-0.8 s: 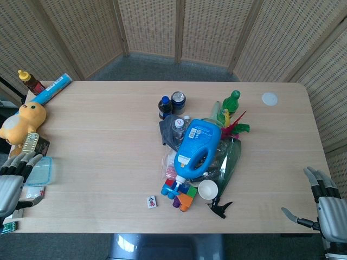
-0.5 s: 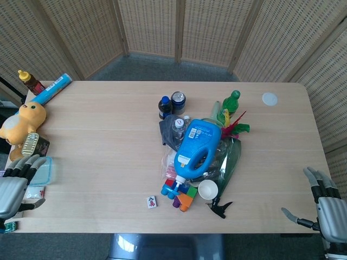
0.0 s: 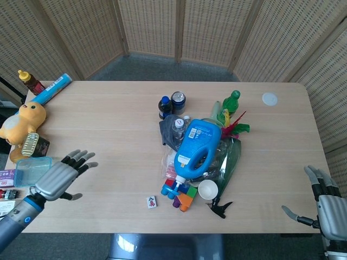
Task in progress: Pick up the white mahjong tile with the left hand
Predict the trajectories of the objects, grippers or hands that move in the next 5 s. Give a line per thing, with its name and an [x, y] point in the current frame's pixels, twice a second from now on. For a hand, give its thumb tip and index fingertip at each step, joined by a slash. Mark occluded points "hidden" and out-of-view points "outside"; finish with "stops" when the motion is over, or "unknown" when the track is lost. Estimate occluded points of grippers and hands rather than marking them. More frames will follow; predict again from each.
white mahjong tile: [152, 202] [152, 202] [152, 202] [152, 202] [152, 202] [152, 202] hidden hidden [150, 205] [149, 204] [148, 195]
left robot hand: [82, 195]/[98, 164] [119, 206]/[137, 186] [133, 215]/[155, 199] [133, 211]/[155, 195] [143, 208]/[160, 197] [148, 206]/[162, 198] [150, 207]/[162, 200] [151, 207]/[161, 200] [149, 208]/[158, 200] [147, 208]/[157, 199] [147, 199]/[156, 190]
right robot hand: [282, 206]/[305, 167] [285, 205]/[308, 166] stops

